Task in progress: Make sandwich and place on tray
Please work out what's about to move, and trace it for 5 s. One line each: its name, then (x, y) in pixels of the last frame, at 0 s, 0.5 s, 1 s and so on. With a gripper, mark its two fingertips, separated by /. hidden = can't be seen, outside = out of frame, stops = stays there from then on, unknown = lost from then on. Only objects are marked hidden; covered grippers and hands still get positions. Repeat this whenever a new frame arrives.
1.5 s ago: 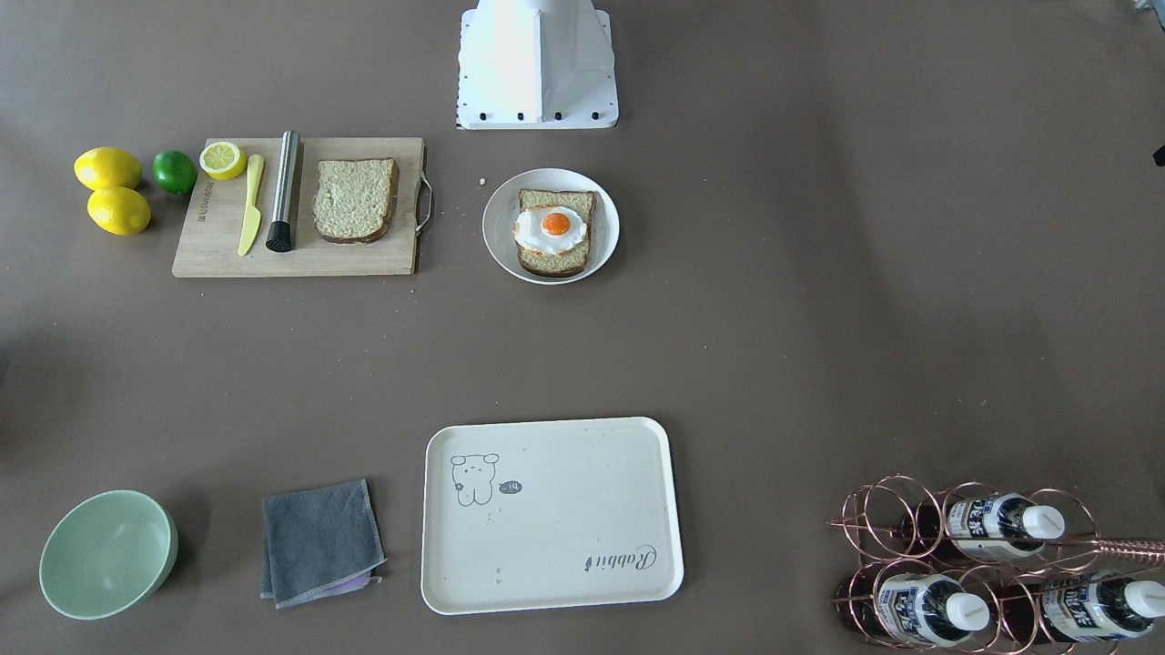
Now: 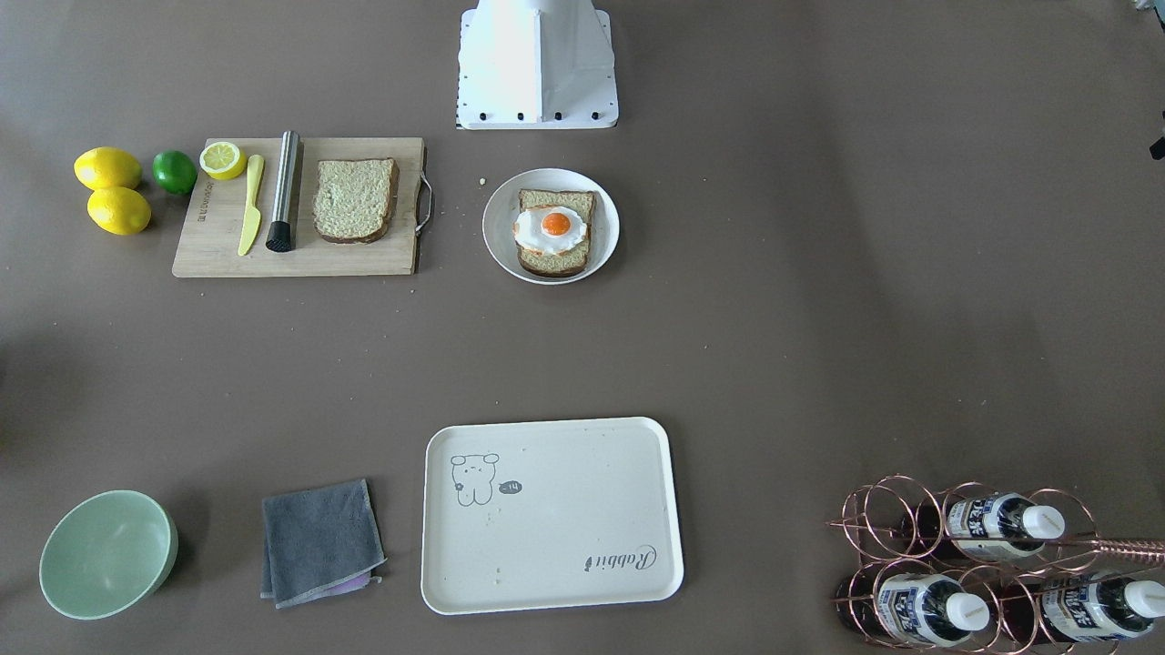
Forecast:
plain bread slice: (355, 200) (355, 200) (355, 200) (355, 200) (355, 200) (355, 200) (355, 200) (355, 201) (356, 202) (357, 204) (410, 199)
robot's right gripper: outside outside (58, 206)/outside (202, 199)/(149, 213) (292, 174)/(243, 186) (354, 171)/(306, 179) (360, 178)/(318, 184) (349, 182)/(313, 187) (344, 185)/(316, 188) (340, 187)/(332, 188) (381, 184)/(375, 185)

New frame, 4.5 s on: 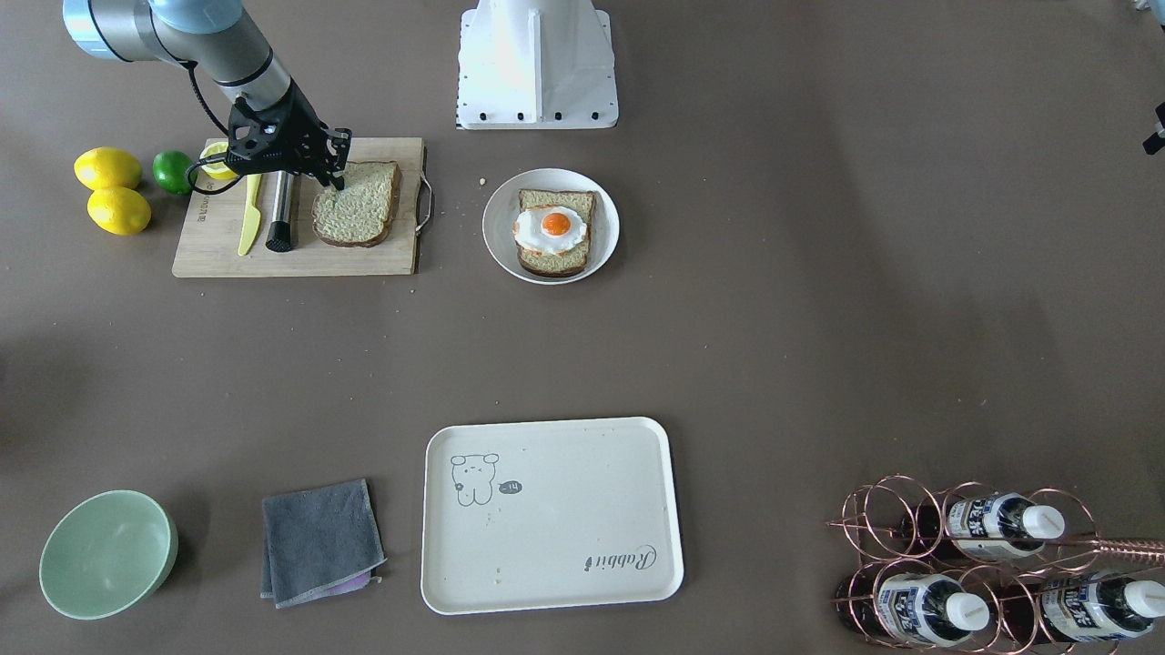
plain bread slice: (357, 204) (413, 199) (461, 200) (504, 206) (546, 212) (554, 219) stops
robot's left gripper: outside/(1144, 149) outside/(1144, 149) outside/(1145, 150) outside/(1144, 150) outside/(1144, 150) outside/(1144, 150) outside/(1141, 153) (1128, 187)/(1071, 175) (944, 205)/(891, 193) (746, 217)/(693, 206) (655, 222)/(615, 215)
robot's right gripper: (340, 187)/(332, 188) (384, 183)/(379, 185) (461, 168)/(458, 169) (517, 168)/(514, 169) (523, 192)/(520, 192) (530, 201)/(526, 202) (543, 189)/(510, 197) (473, 199)/(418, 209) (329, 227)/(270, 239) (144, 222)/(81, 241) (54, 208)/outside

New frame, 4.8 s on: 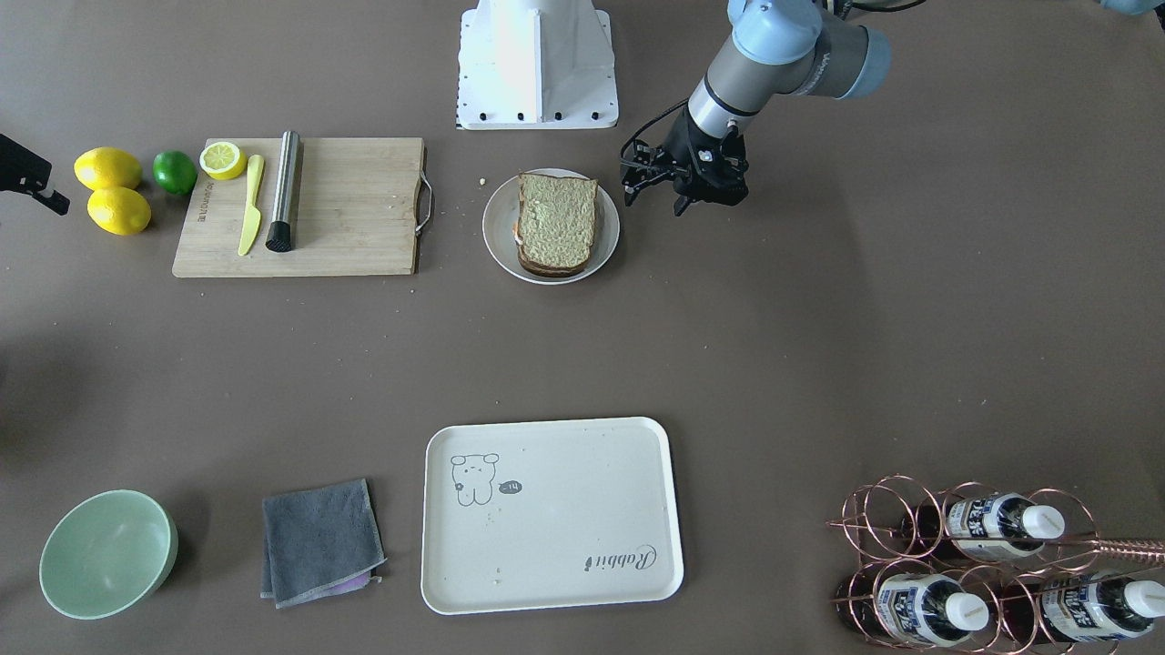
plain bread slice: (557, 222) (557, 222) (552, 215) (546, 208) (544, 217) (548, 245) (549, 332) (550, 419) (552, 469) (556, 503) (557, 523)
round white plate: (550, 226) (550, 226) (547, 221) (544, 216) (545, 226) (550, 254) (551, 336) (551, 419) (554, 467) (558, 501) (559, 521)
brown-crusted bread slice: (555, 233) (555, 233) (551, 227) (547, 220) (546, 229) (550, 258) (551, 341) (553, 424) (556, 472) (560, 504) (562, 524)
robot's left gripper: (672, 217)/(623, 208) (637, 227)/(604, 221) (624, 231)/(599, 226) (607, 225)/(603, 224) (603, 225)/(601, 225) (615, 255)/(613, 255) (617, 325)/(615, 326) (622, 400)/(621, 401) (619, 444)/(617, 445) (624, 475)/(623, 476) (621, 482)/(619, 483)
robot's right gripper: (68, 211)/(3, 231) (42, 206)/outside (39, 209)/outside (39, 210)/outside (38, 210)/outside (35, 212)/outside (35, 213)/outside stops

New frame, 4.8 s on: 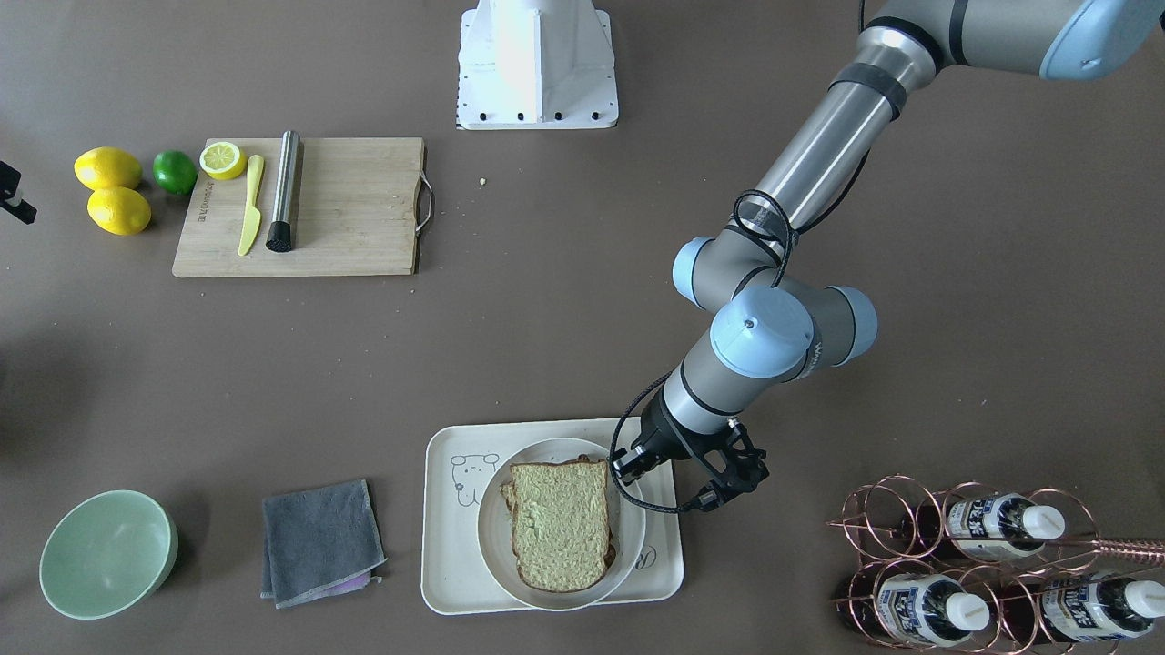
robot's left gripper: (623, 482)/(622, 483) (614, 479)/(613, 480) (613, 476)/(606, 479) (645, 454)/(611, 469) (694, 405)/(663, 417) (796, 304)/(765, 305) (931, 269)/(895, 259) (1071, 248)/(1031, 234) outside/(1125, 204) outside/(1151, 186) outside/(1158, 179)
robot's right gripper: (31, 219)/outside (31, 218)/outside (30, 218)/outside (31, 218)/outside (31, 217)/outside (29, 222)/outside (33, 227)/outside (31, 229)/outside outside outside outside

